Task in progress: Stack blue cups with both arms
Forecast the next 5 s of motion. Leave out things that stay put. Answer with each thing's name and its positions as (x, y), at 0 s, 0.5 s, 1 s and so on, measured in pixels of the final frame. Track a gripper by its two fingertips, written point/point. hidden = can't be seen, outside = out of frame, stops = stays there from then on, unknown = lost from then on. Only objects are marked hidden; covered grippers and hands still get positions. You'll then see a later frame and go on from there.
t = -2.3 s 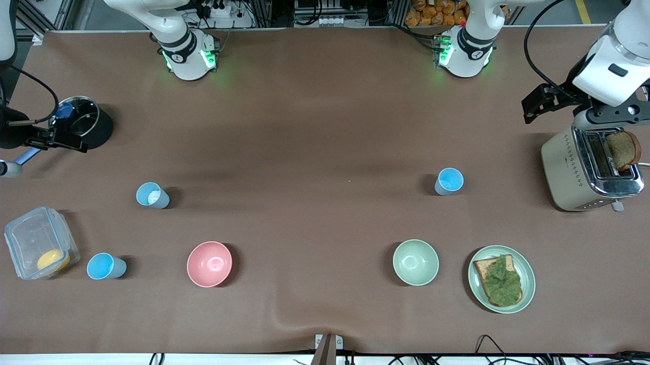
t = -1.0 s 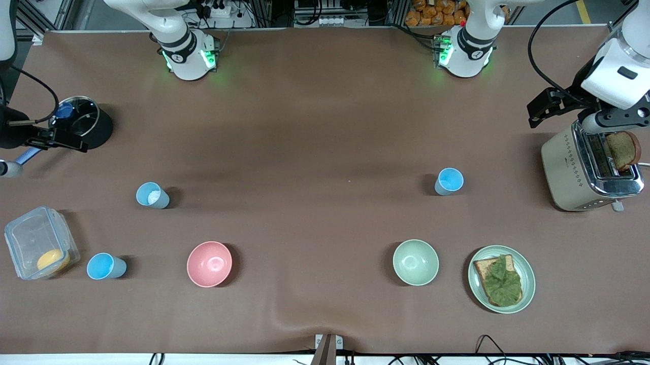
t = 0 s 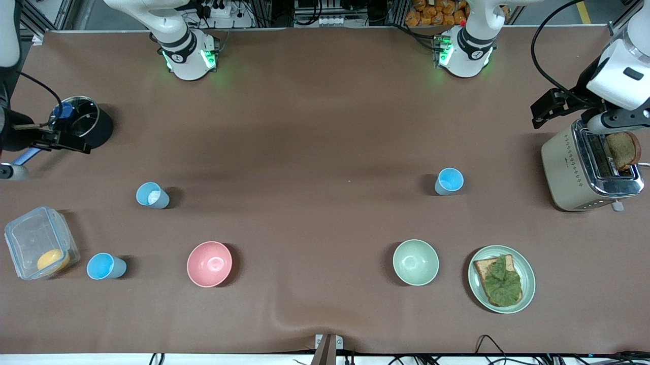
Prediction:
blue cup with white contents: (152, 196) (152, 196) (152, 196) (153, 196) (154, 196) (158, 197) (202, 189) (272, 177) (295, 176) (309, 176) (309, 176)
robot's left gripper: (536, 125)/(581, 120) (536, 125)/(581, 120) (537, 125)/(582, 120) (539, 126)/(584, 121) (539, 126)/(585, 121) (543, 127)/(588, 121) (549, 128)/(594, 121) (548, 128)/(593, 121) (543, 127)/(588, 122) (541, 128)/(586, 123) (534, 137)/(577, 132)
robot's right gripper: (54, 148)/(90, 150) (102, 178)/(133, 179) (133, 190)/(161, 191) (143, 192)/(169, 193) (157, 193)/(162, 193) (163, 194)/(164, 194) (207, 187)/(208, 187) (280, 174)/(280, 174) (314, 173)/(314, 173) (307, 174)/(324, 178) (245, 187)/(274, 192)

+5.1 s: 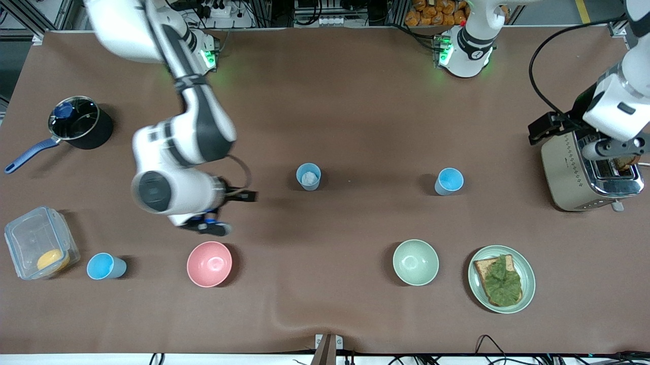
blue cup: (449, 181) (449, 181) (449, 181) (449, 181) (449, 181) (448, 181) (447, 182) (445, 183) (396, 166) (349, 151) (321, 160)
robot's left gripper: (532, 142)/(575, 136) (537, 153)/(577, 147) (494, 178)/(528, 173) (469, 184)/(501, 183) (434, 190)/(463, 191) (426, 178)/(452, 178) (430, 179)/(447, 179) (439, 182)/(440, 182) (412, 174)/(413, 174) (335, 141)/(337, 141) (306, 155)/(307, 155)
robot's right gripper: (222, 189)/(252, 194) (129, 193)/(162, 195) (53, 161)/(88, 166) (59, 147)/(94, 150) stops

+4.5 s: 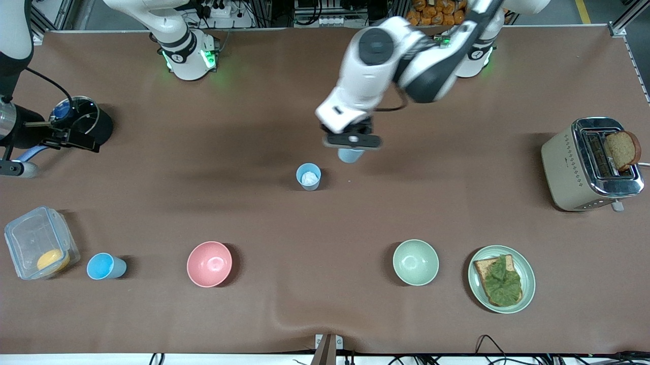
blue cup: (351, 150) (323, 160) (305, 164) (306, 168) stops
robot's left gripper: (339, 141)/(341, 141) (307, 155)/(308, 155) (292, 155)/(293, 155) (295, 161)/(296, 161) (296, 163)/(297, 163) (296, 163)/(297, 163) (294, 163)/(299, 163) (296, 169)/(307, 170) (322, 175)/(354, 173) (409, 154)/(444, 152) (509, 143)/(548, 143)

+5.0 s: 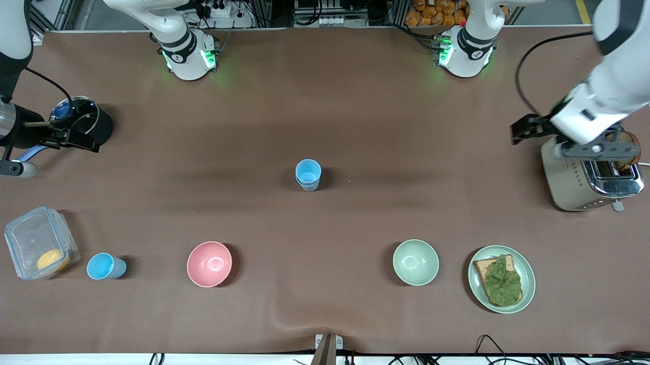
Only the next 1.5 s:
robot's left gripper: (516, 142)/(556, 142) (561, 137)/(603, 134) (570, 132)/(613, 128) (581, 131)/(624, 126)

